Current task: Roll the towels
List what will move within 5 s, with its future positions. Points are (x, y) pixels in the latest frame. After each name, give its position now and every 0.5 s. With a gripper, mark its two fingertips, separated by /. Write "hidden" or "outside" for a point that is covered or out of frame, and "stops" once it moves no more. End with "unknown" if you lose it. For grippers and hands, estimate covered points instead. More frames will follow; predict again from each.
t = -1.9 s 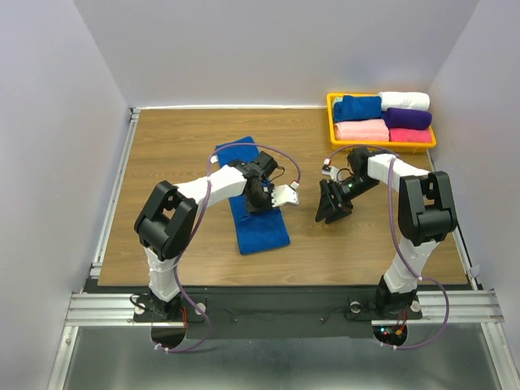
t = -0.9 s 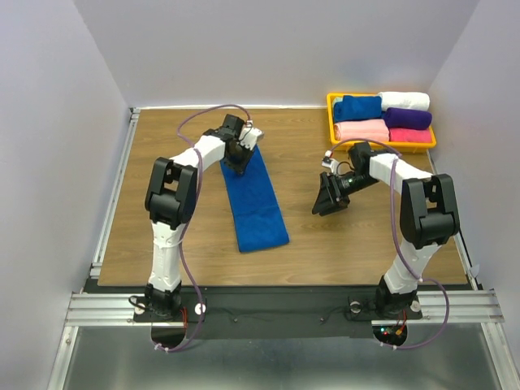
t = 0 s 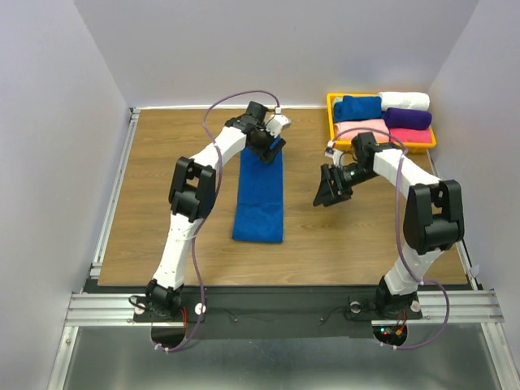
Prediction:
robot's left gripper: (259, 148)/(273, 161) (189, 97)/(216, 120) (218, 212)/(220, 237) (232, 234)/(229, 254) (242, 233)/(239, 249) (248, 236)/(248, 236) (255, 248)/(254, 249) (254, 229)/(254, 230) (254, 223)/(254, 224) stops
robot's right gripper: (314, 204)/(323, 205) (321, 193)/(332, 190) (315, 210)/(321, 208) (285, 215)/(289, 213) (275, 226)/(279, 225) (279, 226)/(283, 225) (283, 210)/(293, 203) (297, 196)/(311, 186) (307, 207)/(313, 196) (273, 231)/(276, 213) (270, 230)/(272, 218)

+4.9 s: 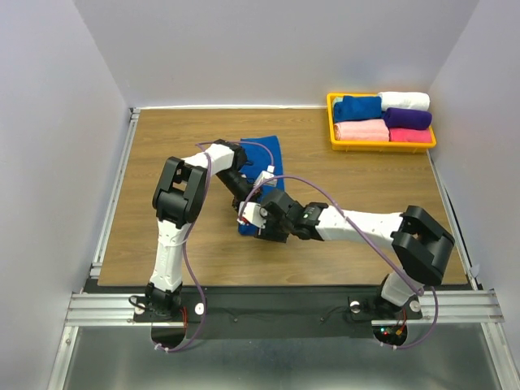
robot's left gripper: (255, 224)/(255, 224) (253, 222)/(253, 226) (234, 205)/(235, 216) (216, 185)/(222, 211) (245, 216)/(243, 243) (255, 213)/(251, 234) (258, 220)/(256, 227) (260, 231)/(259, 237) (260, 228)/(259, 232) (255, 230)/(255, 232) (253, 229)/(253, 233)
robot's right gripper: (271, 232)/(274, 215) (273, 216)/(273, 216) (271, 225)/(271, 225) (272, 228)/(272, 228) (268, 226)/(268, 226) (268, 226)/(268, 226) (268, 224)/(270, 225) (299, 180)/(308, 179) (298, 213)/(307, 191) (269, 237)/(271, 210) (265, 233)/(265, 229)

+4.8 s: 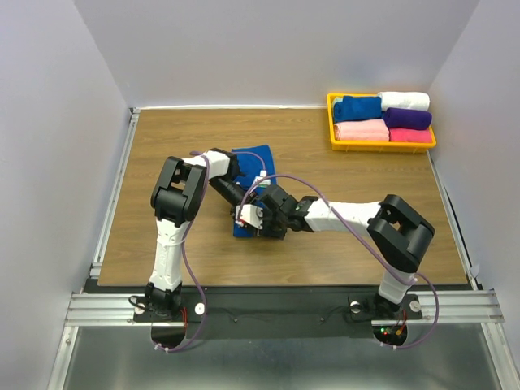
blue towel with white tag: (256, 192) (258, 195) (260, 198) (262, 202) (262, 202) (260, 201) (258, 200) (258, 201) (257, 200) (255, 199) (259, 203)
robot's left gripper: (254, 230)/(255, 233) (232, 202)/(234, 212) (190, 163)/(204, 184) (223, 198)/(228, 226) (254, 225)/(249, 251) (254, 234)/(253, 239) (257, 236)/(257, 240) (256, 230)/(256, 233) (255, 229)/(255, 230) (253, 227)/(253, 228) (233, 193)/(236, 204)
robot's right gripper: (267, 234)/(267, 225) (273, 238)/(273, 236) (268, 241)/(269, 240) (268, 242)/(268, 242) (269, 243)/(269, 243) (269, 239)/(271, 239) (275, 212)/(282, 211) (302, 182)/(312, 172) (276, 239)/(279, 213) (269, 232)/(269, 224) (273, 236)/(273, 233)

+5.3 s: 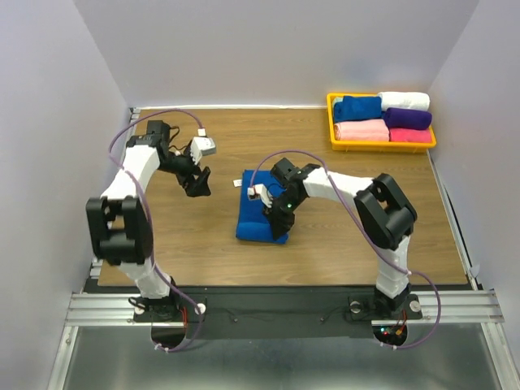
blue towel with white tag: (262, 207) (265, 213) (265, 214) (264, 211) (263, 209) (262, 209) (262, 209) (260, 209) (262, 219) (261, 220) (263, 223)
robot's left gripper: (203, 175)/(211, 194) (245, 217)/(241, 245) (259, 231)/(254, 247) (261, 234)/(259, 242) (262, 228)/(261, 234) (262, 226)/(262, 228) (261, 226)/(262, 227) (255, 219)/(256, 223) (205, 179)/(211, 188) (222, 197)/(228, 224) (253, 222)/(249, 250)
robot's right gripper: (272, 239)/(273, 237) (273, 244)/(274, 243) (274, 242)/(274, 242) (274, 226)/(278, 224) (306, 184)/(315, 171) (285, 225)/(291, 200) (271, 239)/(270, 213) (269, 229)/(268, 227) (269, 239)/(269, 236) (267, 239)/(268, 237) (270, 242)/(270, 242)

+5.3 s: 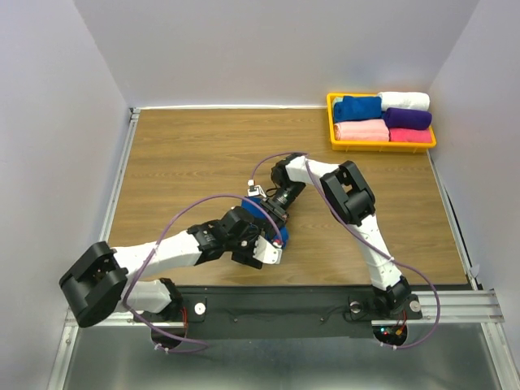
robot's left gripper: (259, 224)/(254, 249) (256, 233)/(255, 239) (256, 233)/(256, 239) (254, 223)/(254, 227) (251, 222)/(251, 224) (250, 221)/(250, 223) (242, 209)/(243, 218) (204, 179)/(212, 197) (242, 208)/(242, 235) (251, 220)/(250, 241) (256, 231)/(256, 238)
robot's right gripper: (269, 241)/(270, 241) (269, 237)/(271, 237) (282, 194)/(289, 193) (300, 180)/(310, 167) (274, 222)/(276, 197) (266, 233)/(262, 210) (262, 225)/(262, 222) (265, 228)/(265, 226) (270, 236)/(270, 236) (271, 237)/(272, 237) (290, 201)/(294, 196)

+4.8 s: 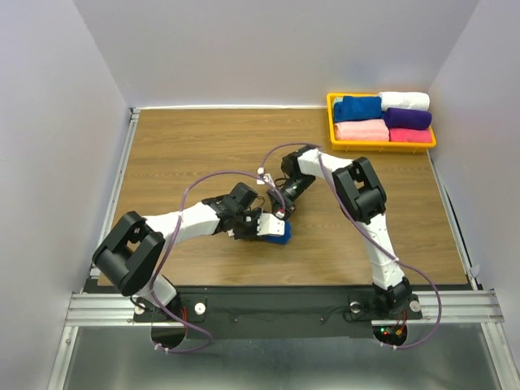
blue towel with white tag: (265, 230) (269, 230) (269, 234) (269, 239) (268, 239) (271, 232) (294, 190) (340, 128) (384, 94) (409, 89) (419, 92)
robot's left gripper: (254, 227)/(253, 235) (260, 233)/(260, 239) (263, 239)/(264, 242) (261, 244)/(261, 246) (260, 246)/(260, 247) (248, 227)/(250, 235) (223, 167)/(232, 183) (230, 168)/(239, 181) (232, 172)/(241, 184) (232, 177)/(241, 189) (232, 178)/(241, 191)
robot's right gripper: (274, 231)/(275, 229) (309, 179)/(318, 162) (293, 236)/(296, 210) (275, 250)/(276, 223) (275, 249)/(275, 228) (277, 244)/(278, 234) (295, 198)/(301, 192) (353, 121)/(360, 127) (371, 86)/(377, 93) (419, 96)/(422, 105) (418, 90)/(419, 99)

